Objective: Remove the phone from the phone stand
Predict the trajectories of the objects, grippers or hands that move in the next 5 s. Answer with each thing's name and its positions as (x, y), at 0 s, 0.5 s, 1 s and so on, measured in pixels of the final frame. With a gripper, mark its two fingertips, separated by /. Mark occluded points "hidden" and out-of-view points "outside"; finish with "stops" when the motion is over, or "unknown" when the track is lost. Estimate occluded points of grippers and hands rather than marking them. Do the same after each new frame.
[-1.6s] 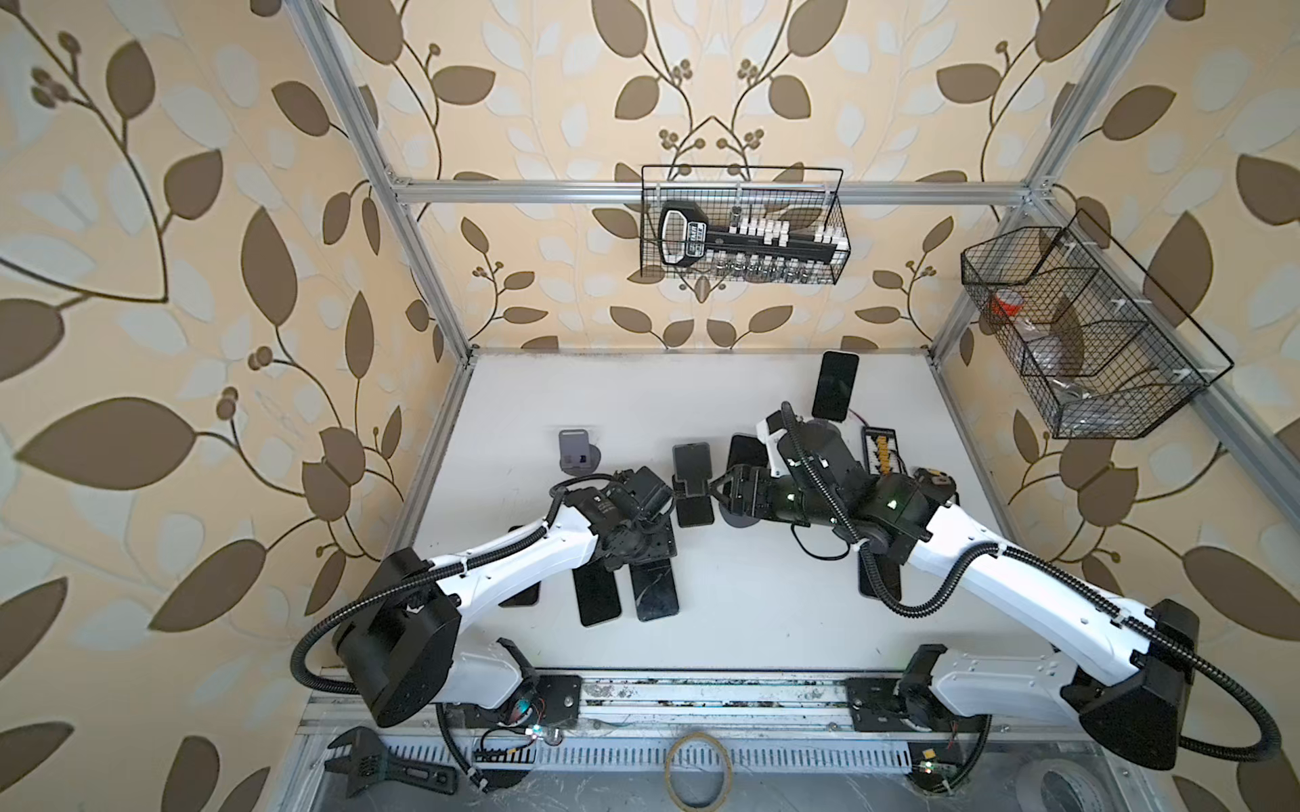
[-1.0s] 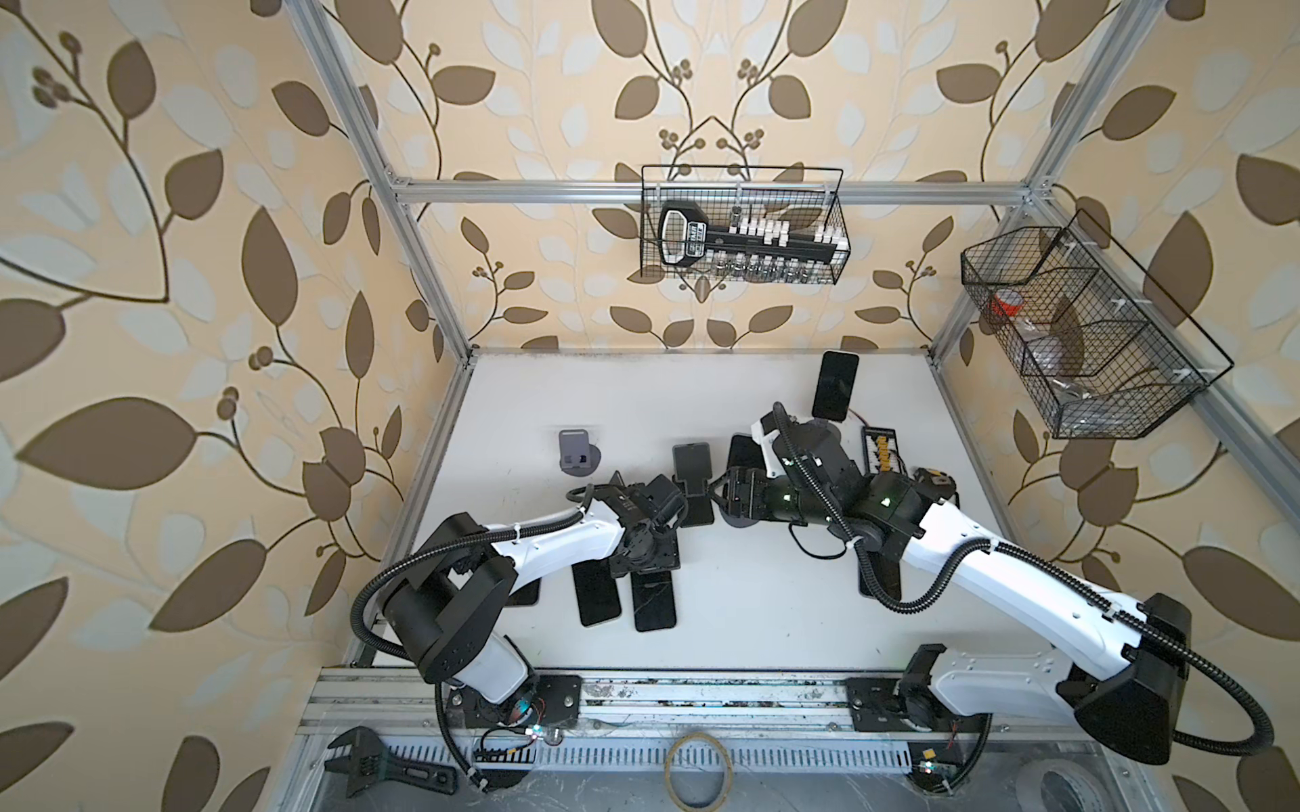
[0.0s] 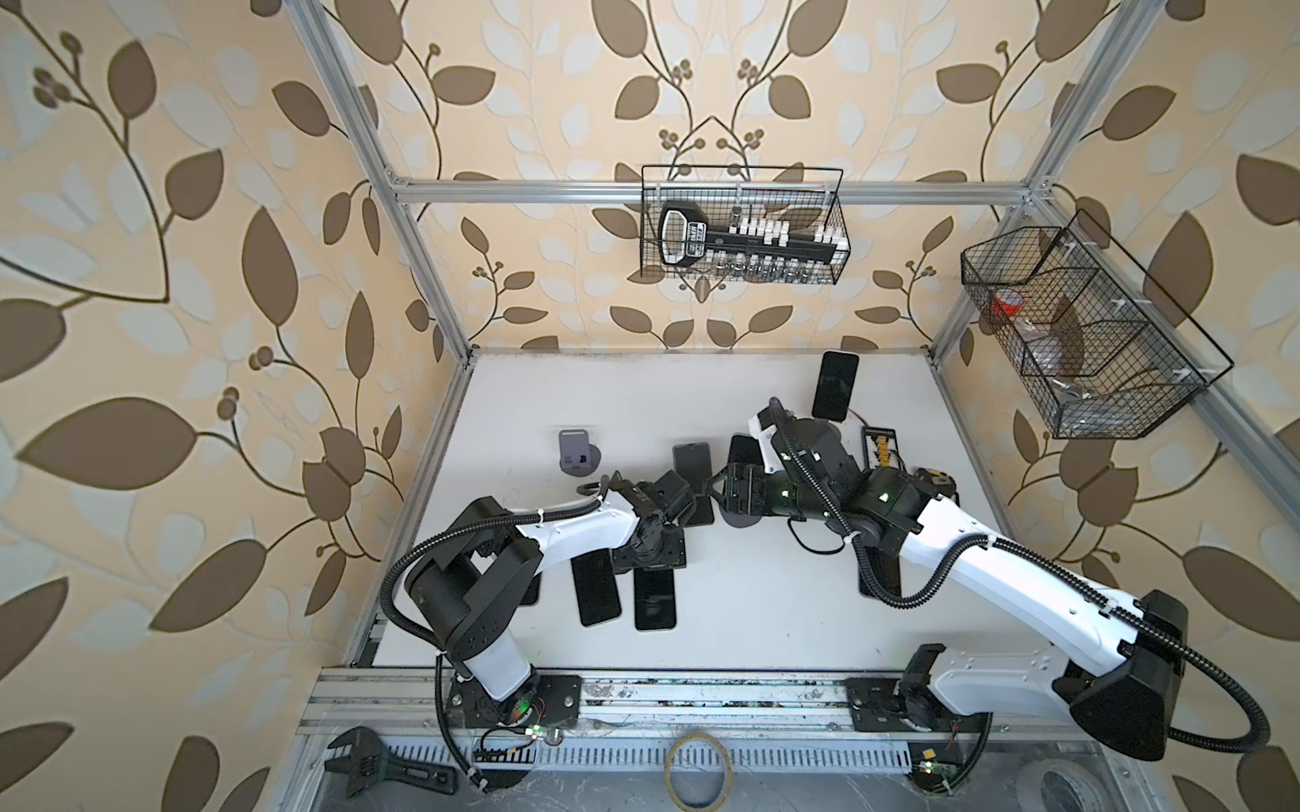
robot's left gripper: (633, 565)/(676, 561) (634, 564)/(679, 561) (638, 548)/(685, 545) (643, 521)/(689, 523) (646, 500)/(694, 512) (650, 480)/(696, 508) (660, 481)/(703, 518) (654, 489)/(695, 525) (641, 496)/(682, 532) (629, 498)/(674, 529) (623, 499)/(668, 529)
robot's right gripper: (707, 486)/(746, 488) (707, 486)/(746, 488) (713, 471)/(752, 474) (716, 454)/(755, 460) (722, 433)/(761, 445) (722, 424)/(764, 439) (718, 422)/(758, 437) (722, 430)/(760, 445) (722, 439)/(765, 455) (729, 428)/(780, 450) (728, 433)/(779, 456)

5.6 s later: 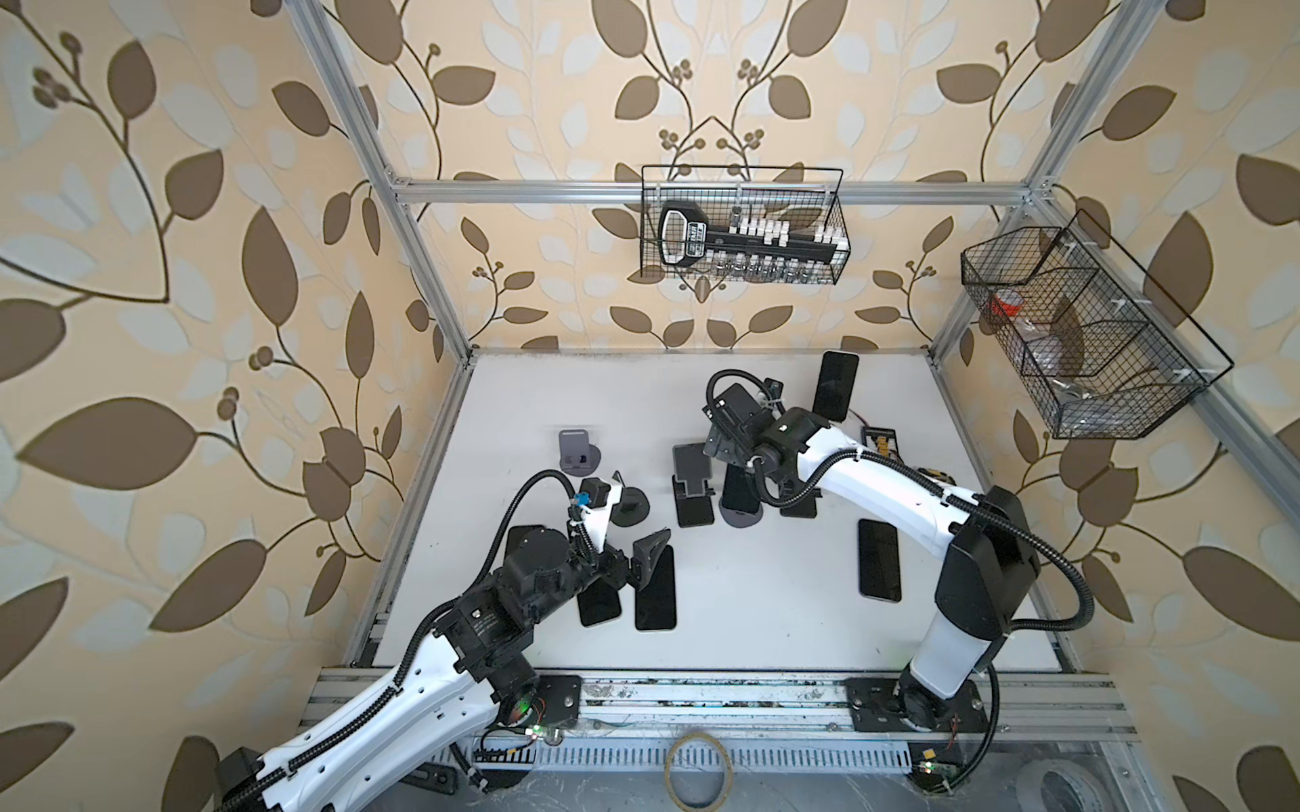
robot's left gripper: (622, 503)/(668, 532) (619, 505)/(666, 532) (622, 503)/(669, 531) (622, 500)/(669, 529) (620, 499)/(668, 528) (628, 498)/(674, 529) (633, 499)/(678, 532) (633, 500)/(678, 534) (637, 499)/(682, 534) (640, 498)/(685, 533) (647, 494)/(691, 528)

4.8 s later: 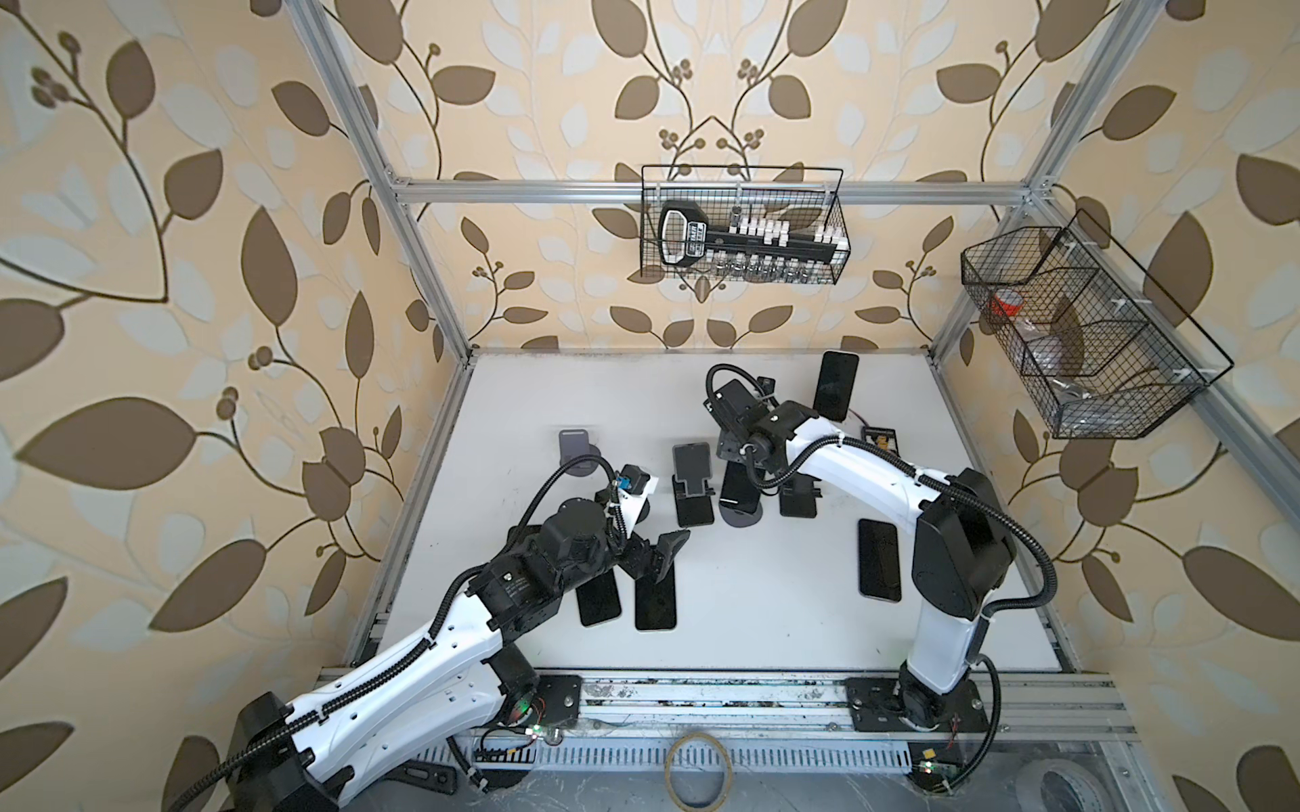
black smartphone: (743, 473) (743, 473) (743, 473) (743, 469) (745, 463) (745, 461) (749, 457) (748, 490) (734, 549) (719, 587) (714, 603)
robot's left gripper: (643, 499)/(687, 533) (651, 493)/(695, 529) (652, 492)/(695, 527) (648, 488)/(693, 524) (656, 482)/(701, 518) (669, 470)/(713, 506) (675, 456)/(721, 490) (653, 453)/(703, 482) (597, 489)/(651, 515) (561, 521)/(613, 549) (554, 528)/(606, 557)
robot's right gripper: (732, 443)/(769, 451) (732, 442)/(768, 450) (730, 442)/(767, 450) (731, 438)/(768, 446) (733, 435)/(770, 444) (733, 434)/(770, 442) (736, 424)/(774, 432) (743, 441)/(781, 450) (709, 523)/(750, 526) (692, 563)/(732, 563) (691, 575)/(729, 572)

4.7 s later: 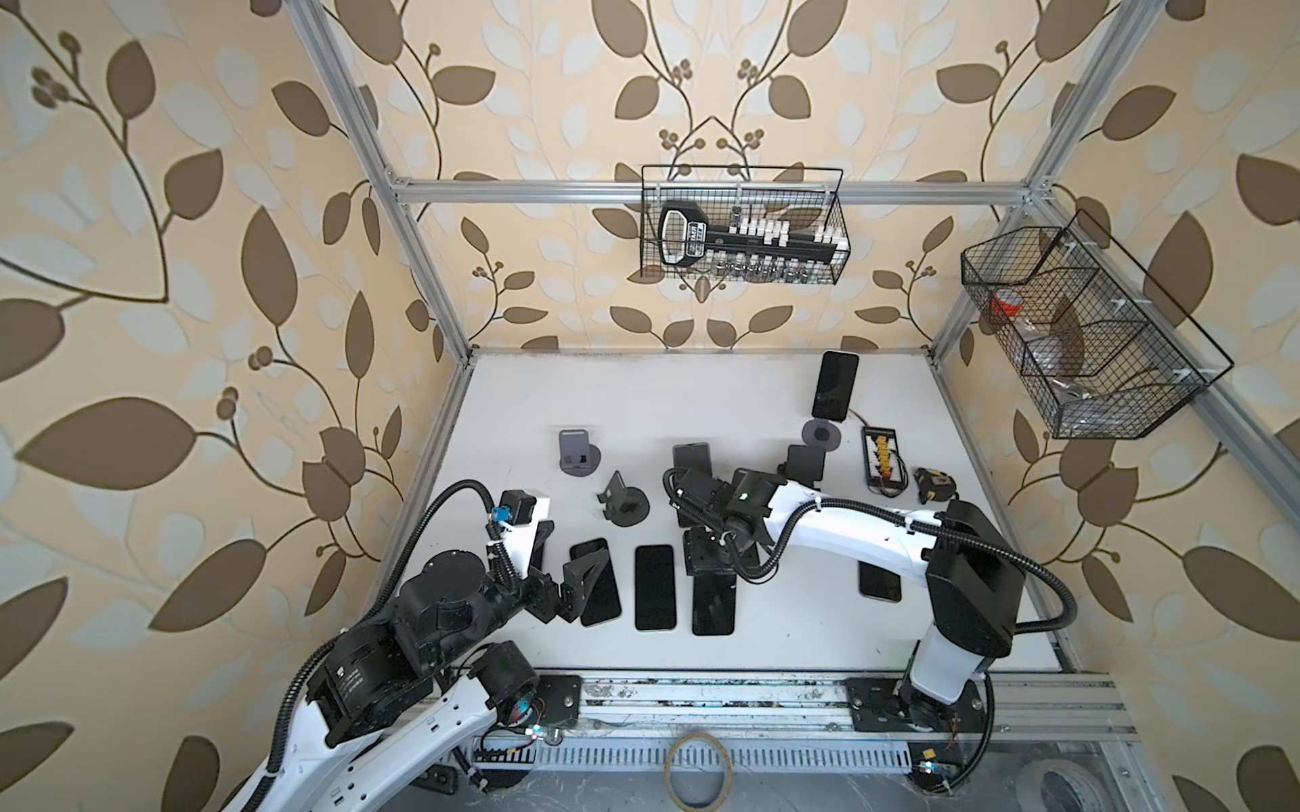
robot's left gripper: (556, 526)/(608, 554) (554, 530)/(605, 558) (556, 537)/(606, 566) (587, 548)/(633, 577) (611, 555)/(651, 592) (613, 551)/(653, 587) (609, 551)/(651, 586) (600, 545)/(644, 578) (591, 538)/(637, 571) (598, 531)/(643, 566) (670, 455)/(714, 495)
robot's right gripper: (691, 569)/(730, 568) (691, 580)/(730, 575) (688, 578)/(726, 573) (695, 571)/(732, 568) (691, 561)/(728, 558) (691, 562)/(729, 560) (687, 563)/(725, 561) (671, 556)/(720, 554) (666, 538)/(717, 534) (678, 481)/(728, 478) (747, 400)/(795, 408)

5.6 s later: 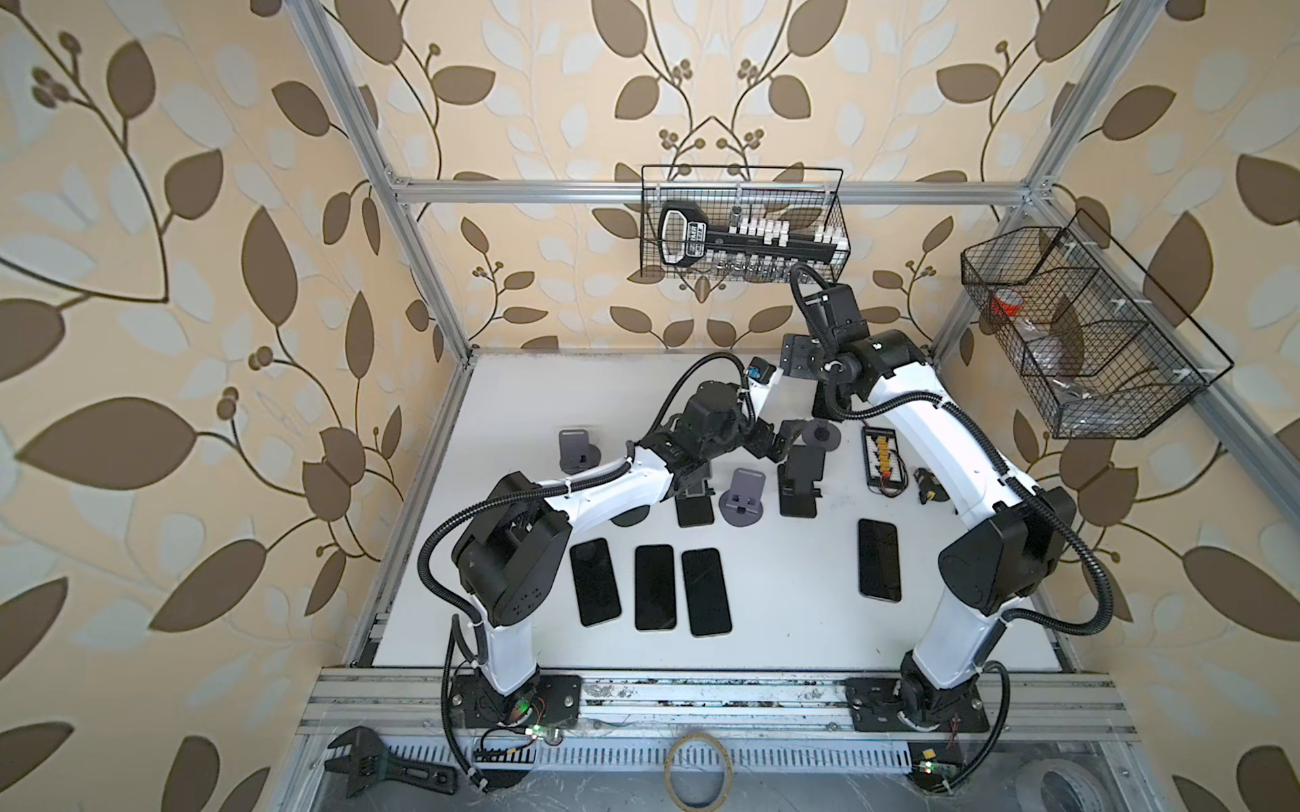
robot's right gripper: (790, 355)/(838, 361) (823, 358)/(869, 367) (818, 360)/(863, 368) stops

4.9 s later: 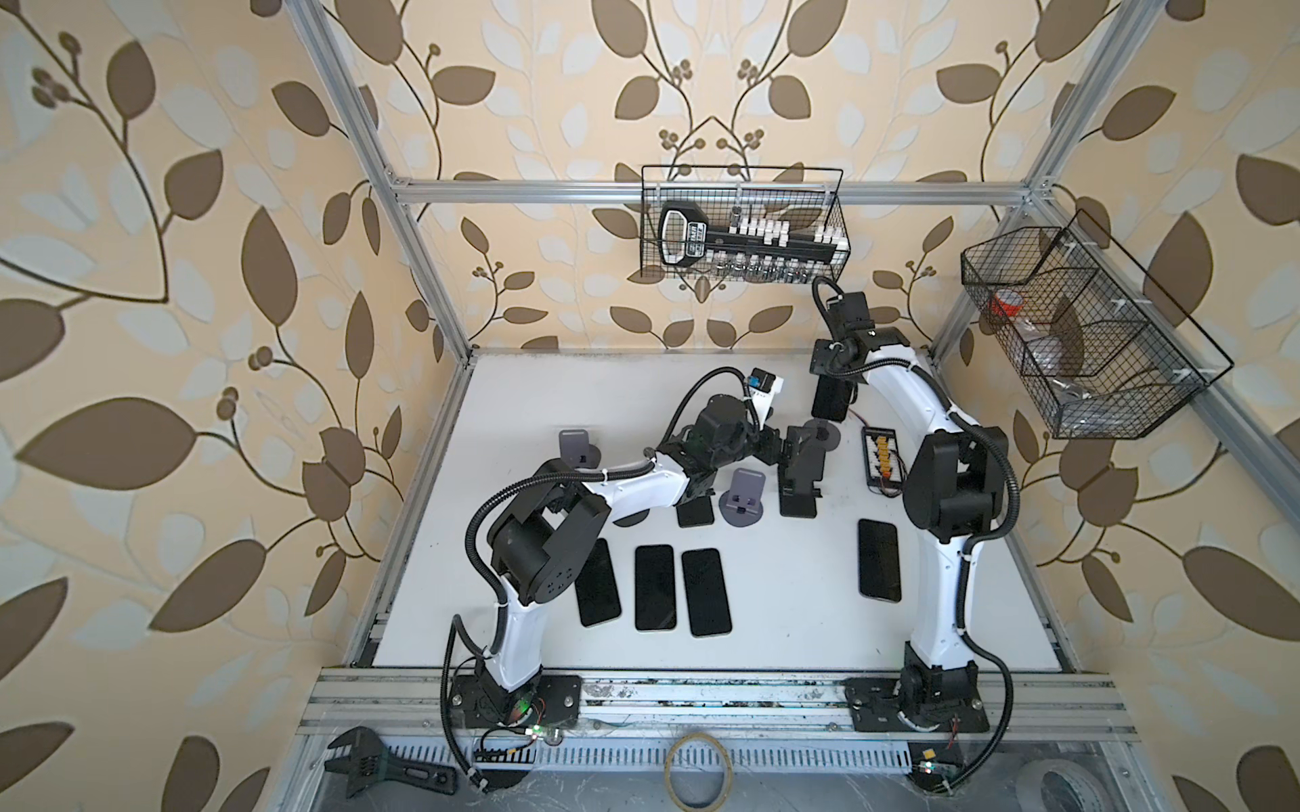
black smartphone: (835, 386) (841, 382) (841, 377) (831, 375) (822, 373) (823, 391) (830, 443) (819, 498) (815, 537) (800, 550) (784, 560)
robot's left gripper: (772, 409)/(813, 429) (757, 411)/(799, 433) (756, 416)/(797, 436) (744, 412)/(788, 433) (717, 432)/(761, 455) (702, 439)/(746, 466) (677, 474)/(720, 503) (658, 501)/(699, 532) (648, 514)/(689, 547) (643, 528)/(684, 557) (634, 541)/(677, 566)
robot's right gripper: (823, 362)/(857, 368) (831, 357)/(865, 366) (834, 348)/(869, 359) (828, 340)/(864, 350) (813, 342)/(852, 350) (811, 340)/(856, 348) (811, 407)/(857, 413) (795, 468)/(840, 473) (794, 505)/(837, 514) (776, 520)/(819, 528) (756, 533)/(797, 538)

